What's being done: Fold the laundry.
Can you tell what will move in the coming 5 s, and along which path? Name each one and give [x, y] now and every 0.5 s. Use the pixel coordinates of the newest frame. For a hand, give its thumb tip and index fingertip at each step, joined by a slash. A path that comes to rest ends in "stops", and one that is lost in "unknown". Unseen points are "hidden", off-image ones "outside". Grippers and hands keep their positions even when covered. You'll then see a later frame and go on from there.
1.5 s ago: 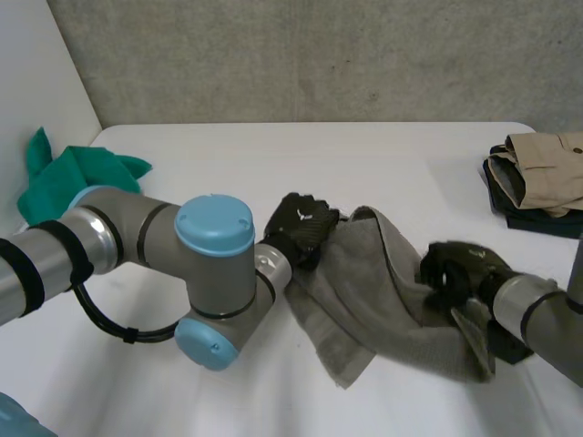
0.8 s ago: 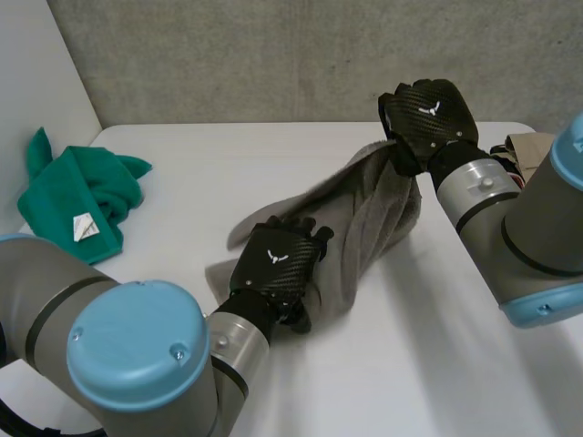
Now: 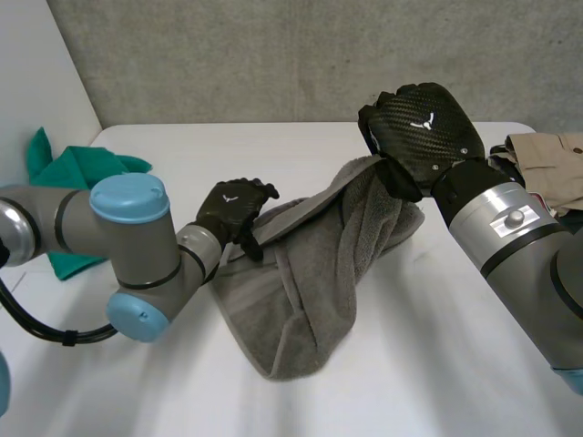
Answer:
gray towel: [312, 268] [306, 261] [300, 255] [295, 225] [293, 100] [293, 102] [296, 188] [302, 230] [308, 260] [303, 279] [306, 266]
left robot hand: [258, 258]/[277, 195] [235, 207]/[249, 159] [213, 157]/[222, 124] [195, 117]/[200, 96] outside outside [182, 236]/[188, 206] [176, 212]/[184, 185] [169, 183]/[179, 160] [177, 235]/[188, 214] [174, 198]/[182, 177]
right robot hand: [382, 167]/[373, 151] [397, 197]/[381, 164] [412, 227]/[388, 178] [433, 220]/[406, 165] [478, 65]/[466, 47] [476, 79]/[469, 73] [441, 205]/[433, 195] [446, 218]/[438, 206] [461, 203]/[452, 189] [455, 276]/[444, 253] [464, 203]/[455, 185]

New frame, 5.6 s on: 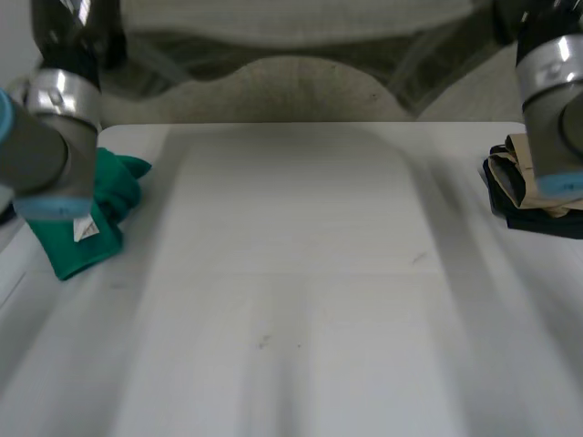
gray towel: [301, 38] [298, 219] [321, 264] [296, 18] [306, 192] [319, 293] [317, 244] [314, 253] [313, 253] [313, 253] [329, 255]
left robot hand: [118, 55]/[121, 32] [164, 259]/[173, 239] [164, 274]/[173, 255] outside [168, 209]/[173, 188] [153, 353]/[164, 333] [193, 216]/[200, 186] [181, 226]/[198, 171] [159, 237]/[181, 168] [149, 223]/[166, 152] [158, 240]/[174, 160]
right robot hand: [502, 34]/[496, 11] [447, 258]/[432, 234] [468, 266]/[456, 252] outside [453, 209]/[442, 188] [516, 331]/[496, 310] [456, 208]/[443, 179] [462, 236]/[439, 183] [472, 276]/[439, 204] [484, 287]/[456, 222] [505, 265]/[495, 242]

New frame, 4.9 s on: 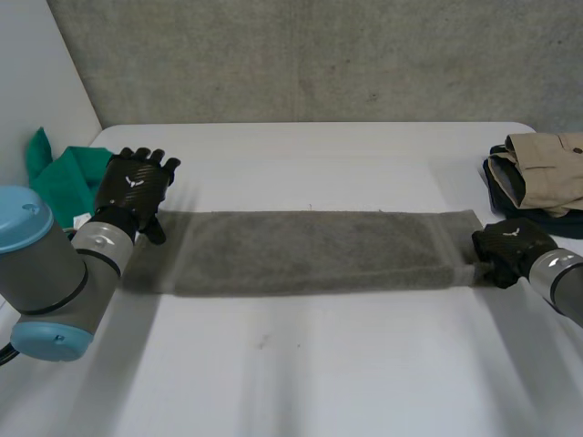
gray towel: [313, 252] [394, 269] [306, 267] [305, 267] [341, 276] [319, 278] [312, 279] [312, 279] [310, 278] [314, 265] [403, 177]
left robot hand: [160, 240]/[176, 162] [149, 238]/[167, 154] [139, 235]/[156, 148] [224, 269]/[254, 186] [221, 275]/[252, 193] [211, 244]/[234, 157] [252, 289]/[267, 206] [285, 274]/[317, 181] [298, 233]/[352, 126] [301, 235]/[359, 126] [302, 237]/[362, 127]
right robot hand: [486, 276]/[477, 252] [581, 224]/[567, 202] [221, 280]/[204, 259] [393, 307]/[364, 233] [421, 263]/[400, 228] [332, 285]/[291, 222] [335, 300]/[310, 230] [344, 312]/[322, 234] [335, 323]/[305, 240] [332, 303]/[307, 240] [424, 186]/[409, 148]

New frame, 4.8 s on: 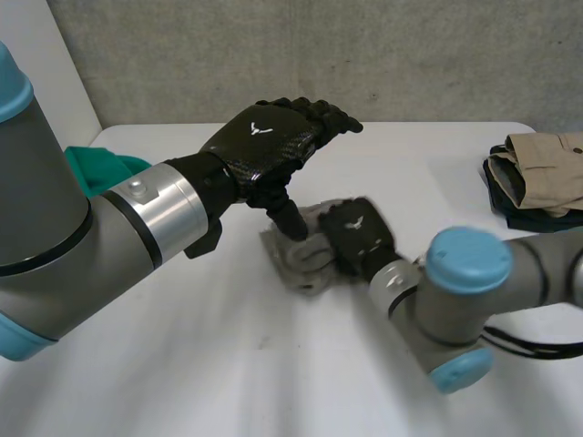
gray towel: [322, 246] [524, 73] [544, 115] [565, 157] stops
green towel: [79, 202] [79, 202] [79, 202] [79, 202] [79, 202] [78, 201] [114, 212] [209, 241] [304, 270] [358, 277] [349, 269]
left robot hand: [301, 236]/[360, 127] [305, 239]/[366, 126] [306, 241]/[367, 129] [306, 244]/[368, 133] [231, 190]/[262, 87] [143, 184]/[155, 115] [105, 228]/[120, 197] [173, 240]/[194, 196] [241, 253]/[268, 196] [295, 253]/[321, 201] [294, 255]/[312, 218]
right robot hand: [340, 267]/[322, 225] [550, 66]/[539, 32] outside outside outside [414, 243]/[385, 159] [415, 290]/[378, 214] [408, 303]/[373, 228] [402, 316]/[367, 243] [397, 298]/[369, 241] [408, 272]/[384, 230]

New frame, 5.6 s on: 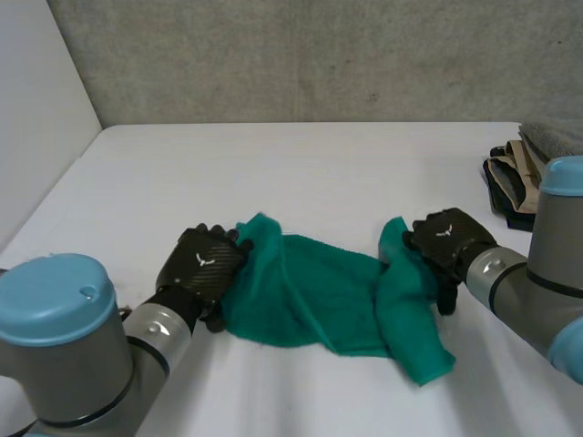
green towel: [335, 295] [334, 296] [332, 296] [322, 289] [312, 223] [308, 244] [307, 253] [308, 255] [310, 143] [309, 139] [308, 202]
left robot hand: [227, 296]/[250, 244] [255, 273]/[275, 241] [266, 254]/[284, 233] [239, 234]/[258, 207] [187, 166]/[197, 141] [190, 205]/[201, 177] [193, 219]/[205, 190] [189, 234]/[200, 206] [158, 130]/[165, 103] [156, 142]/[162, 115] [170, 228]/[178, 200]
right robot hand: [445, 310]/[406, 239] [455, 324]/[412, 244] [446, 330]/[403, 254] [391, 321]/[375, 288] [440, 198]/[429, 176] [466, 244]/[444, 190] [437, 289]/[422, 230] [458, 218]/[443, 190] [462, 120]/[450, 94] [448, 144]/[438, 117] [449, 234]/[442, 211]

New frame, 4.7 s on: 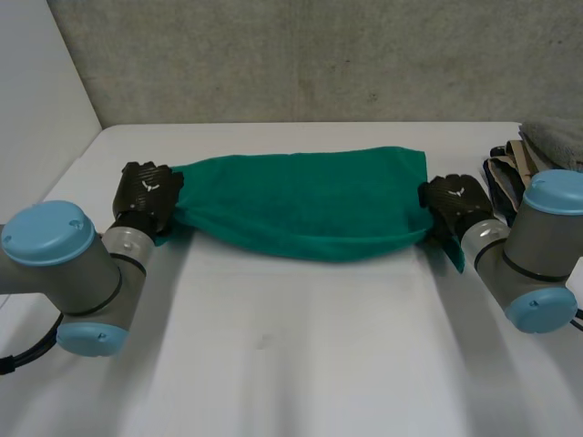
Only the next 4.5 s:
green towel: [306, 202] [310, 202] [315, 291] [295, 102] [300, 136] [310, 225] [313, 256] [312, 247] [312, 246] [368, 257]
left robot hand: [173, 216]/[180, 188] [168, 236]/[177, 208] [146, 333]/[157, 312] [97, 67]/[100, 52] [110, 95]/[114, 78] [137, 198]/[145, 176] [159, 235]/[169, 201] [177, 228]/[187, 178] [180, 230]/[190, 178] [158, 235]/[174, 168]
right robot hand: [433, 227]/[423, 199] [460, 239]/[455, 219] [496, 335]/[476, 318] [510, 73]/[501, 54] [497, 102]/[488, 84] [477, 206]/[464, 187] [469, 253]/[453, 219] [469, 264]/[450, 204] [477, 261]/[463, 225] [556, 237]/[539, 208]

